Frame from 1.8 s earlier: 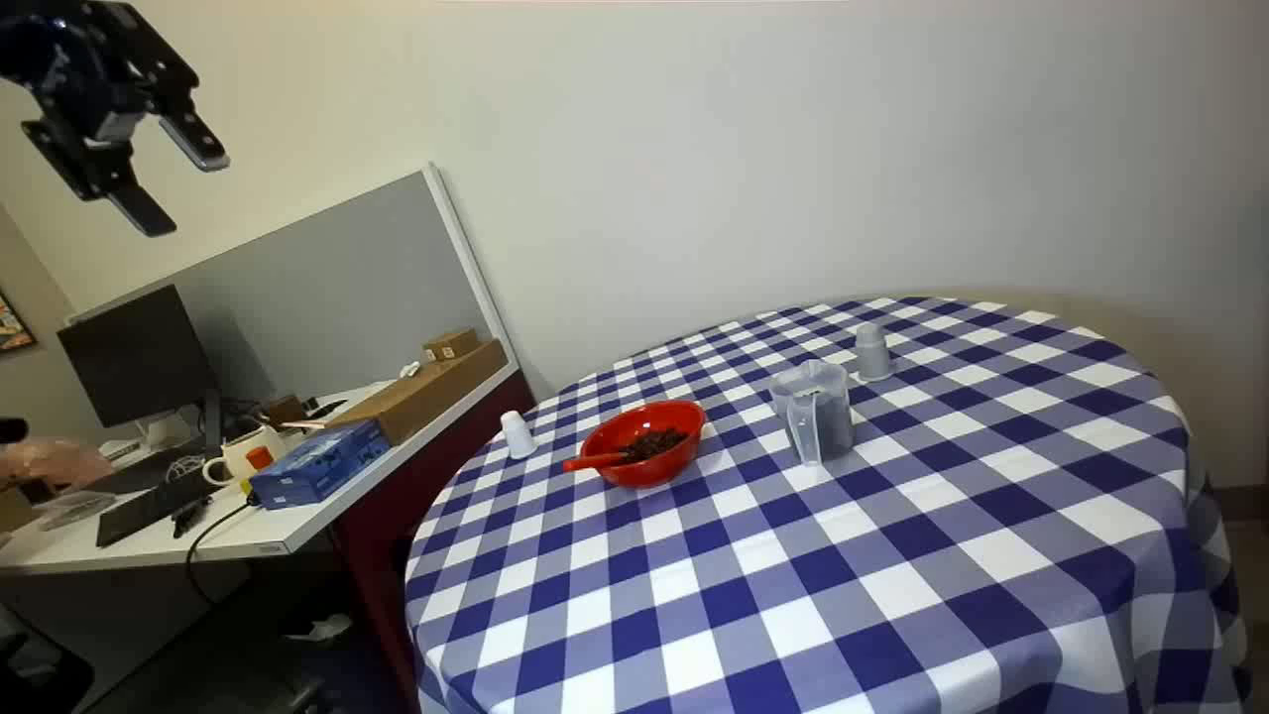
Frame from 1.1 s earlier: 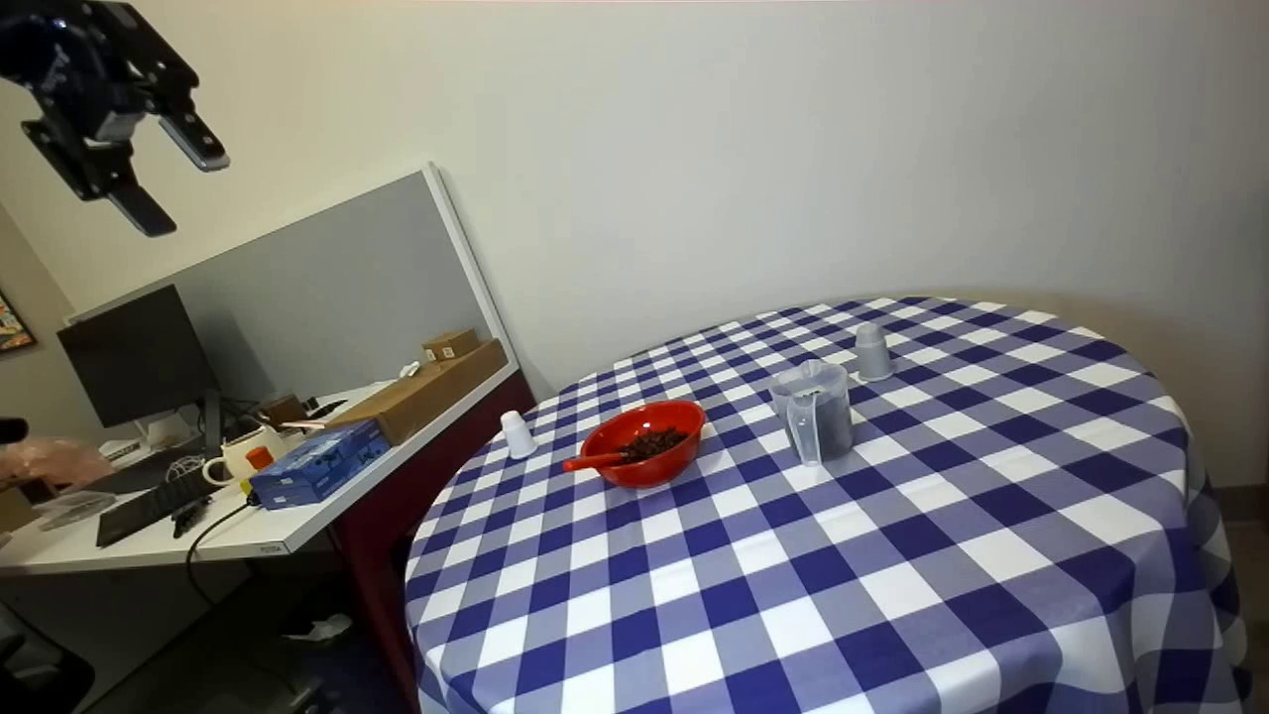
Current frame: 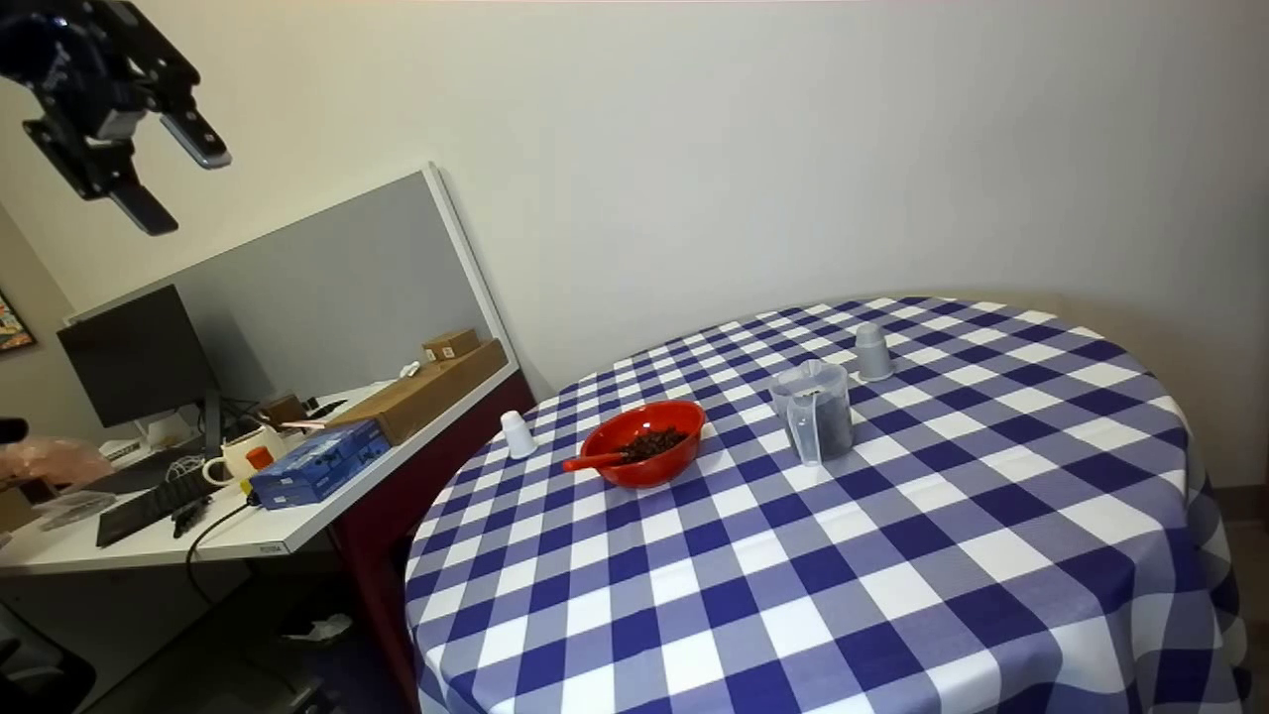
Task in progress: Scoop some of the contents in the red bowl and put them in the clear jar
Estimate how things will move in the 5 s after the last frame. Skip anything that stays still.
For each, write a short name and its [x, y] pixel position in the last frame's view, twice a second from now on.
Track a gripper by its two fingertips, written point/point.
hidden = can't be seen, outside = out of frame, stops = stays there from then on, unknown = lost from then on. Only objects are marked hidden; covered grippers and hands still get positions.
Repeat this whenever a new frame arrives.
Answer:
gripper: [222, 162]/[174, 226] [223, 161]/[175, 225] [223, 161]/[175, 225] [223, 161]/[175, 225] [223, 161]/[175, 225] [225, 160]/[178, 224] [356, 172]/[307, 230] [456, 253]/[399, 288] [525, 297]/[469, 319] [569, 355]/[513, 369] [590, 399]/[533, 408]

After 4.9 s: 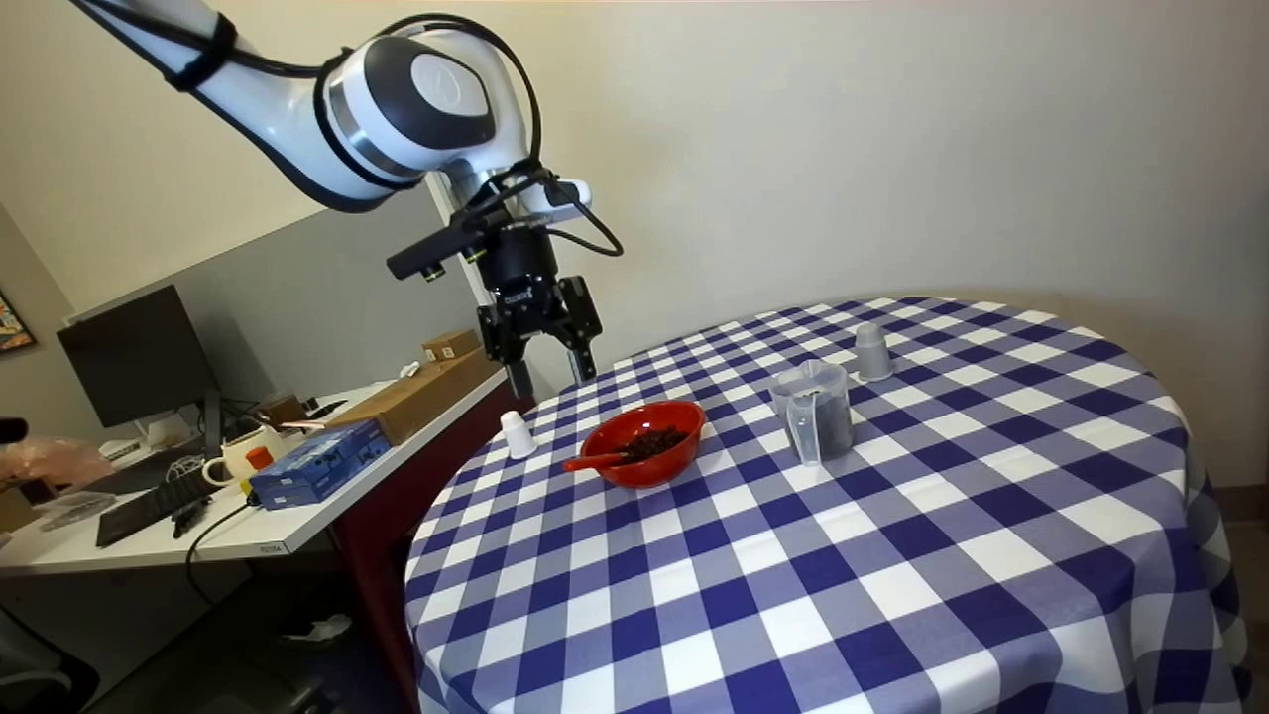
red-handled metal spoon: [611, 456] [611, 456] [611, 456] [610, 456] [609, 455] [611, 452] [611, 442] [613, 410] [624, 377] [661, 359] [702, 357]
gripper: [587, 387]/[530, 397] [598, 421]/[541, 428] [604, 439]/[547, 445] [602, 457]/[555, 462] [587, 468]/[573, 469] [587, 467]/[576, 468] [588, 459]/[576, 460] [587, 425]/[575, 426] [592, 389]/[580, 391] [629, 377]/[616, 380] [671, 376]/[657, 378]

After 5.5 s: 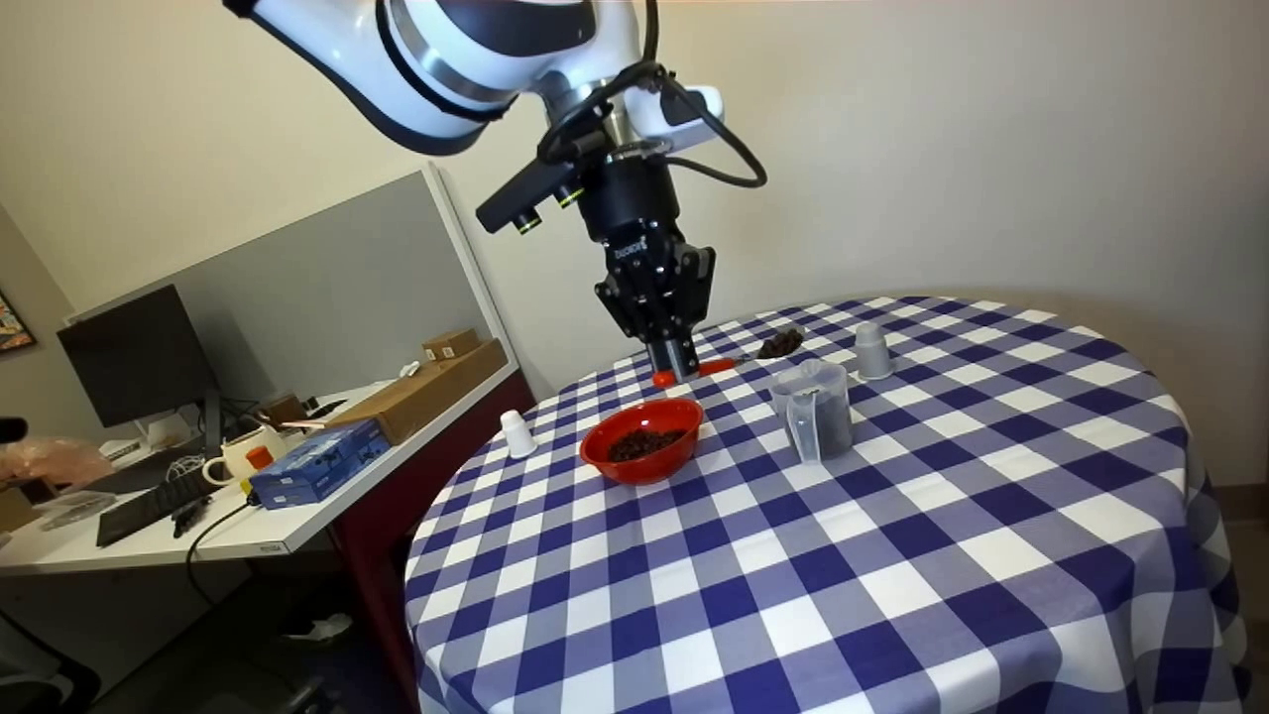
red-handled metal spoon: [730, 361] [737, 359] [749, 353] [761, 370] [782, 363] [785, 360] [776, 361] [765, 360] [754, 359] [758, 350] [767, 338]
gripper: [690, 384]/[676, 385] [696, 380]/[682, 381] [711, 368]/[697, 370] [722, 385]/[708, 386] [742, 374]/[728, 378] [744, 366]/[731, 373] [733, 376]/[721, 383] [707, 373]/[696, 381] [708, 363]/[698, 373] [730, 356]/[719, 368] [737, 338]/[727, 352]

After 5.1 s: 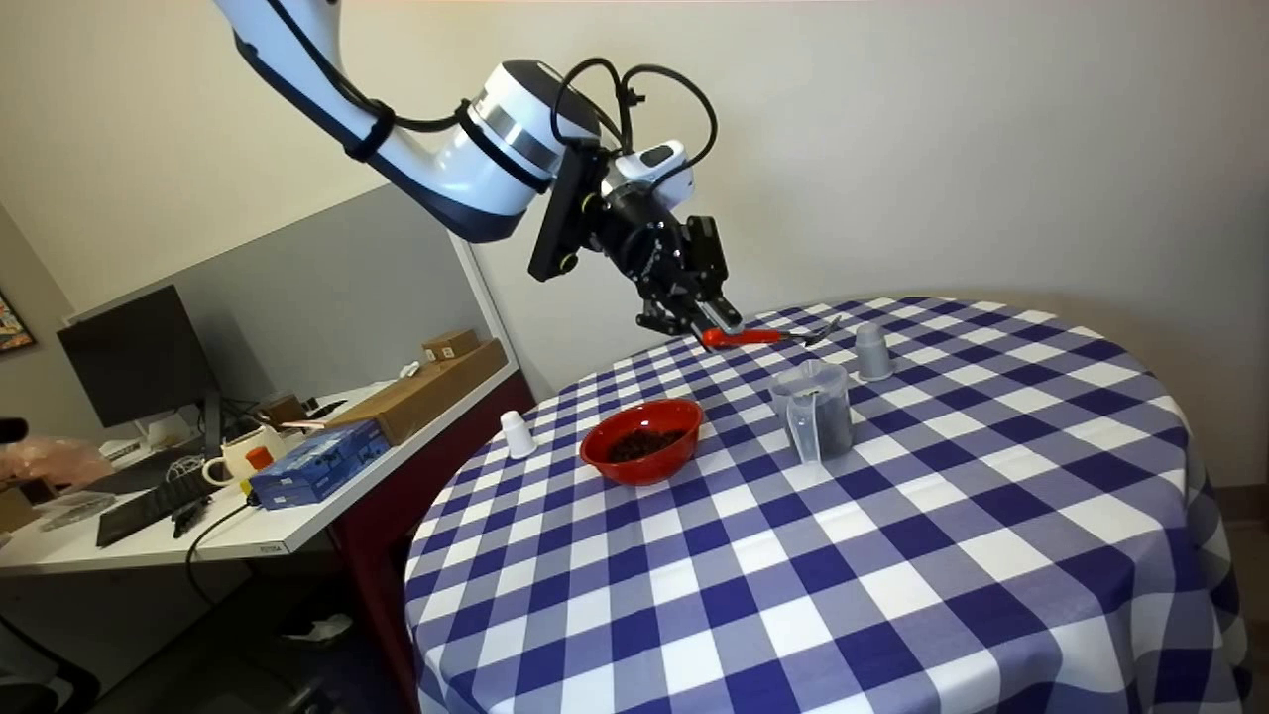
red-handled metal spoon: [769, 335] [772, 325] [769, 318] [731, 301] [664, 311] [600, 391] [571, 442] [586, 452] [596, 451] [608, 435] [617, 422]
red bowl: [640, 442] [640, 442] [640, 442] [640, 442] [640, 442] [640, 442] [640, 442] [643, 439] [650, 434] [659, 430] [666, 426]
gripper: [738, 334]/[728, 348] [745, 316]/[736, 332] [748, 310]/[740, 327] [716, 301]/[708, 316] [627, 289]/[619, 301] [539, 402]/[530, 410] [544, 449]/[533, 457] [555, 463]/[544, 469] [574, 460]/[563, 464] [588, 442]/[577, 446] [589, 430]/[578, 433]

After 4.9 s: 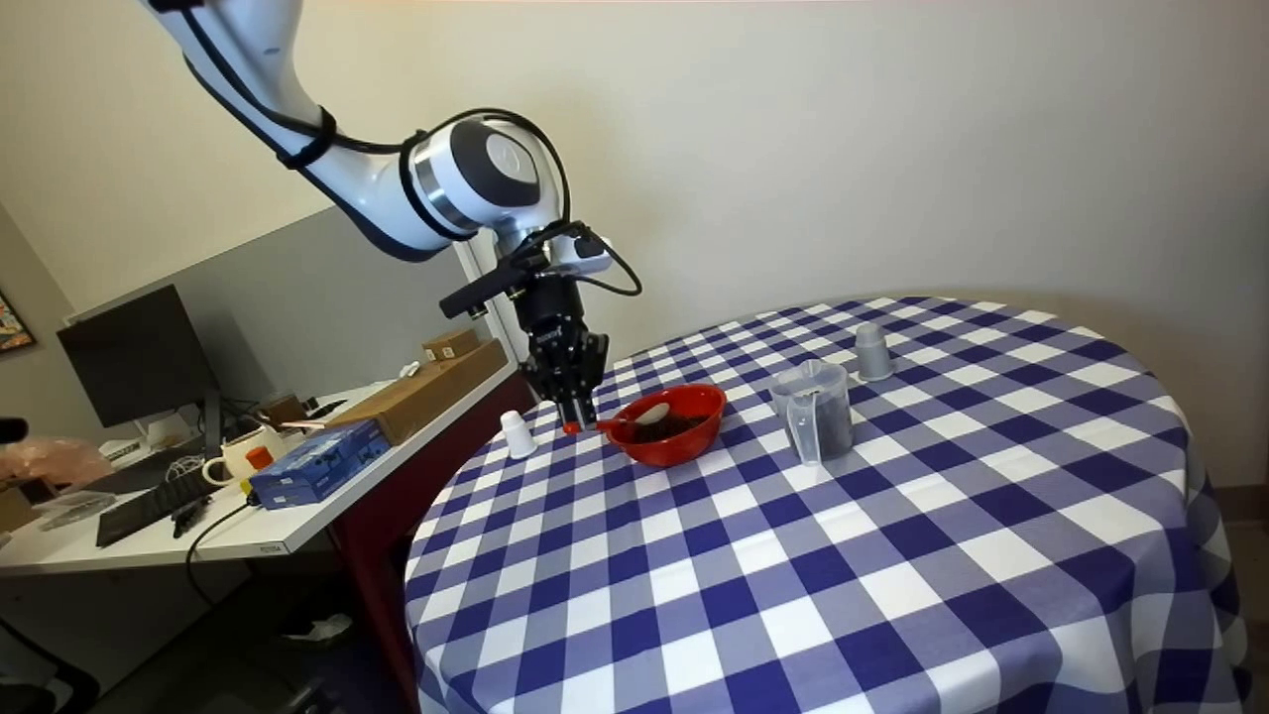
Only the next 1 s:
red-handled metal spoon: [617, 422] [626, 432] [642, 434]
gripper: [590, 430]/[579, 433] [597, 441]/[586, 444] [619, 438]/[588, 445]

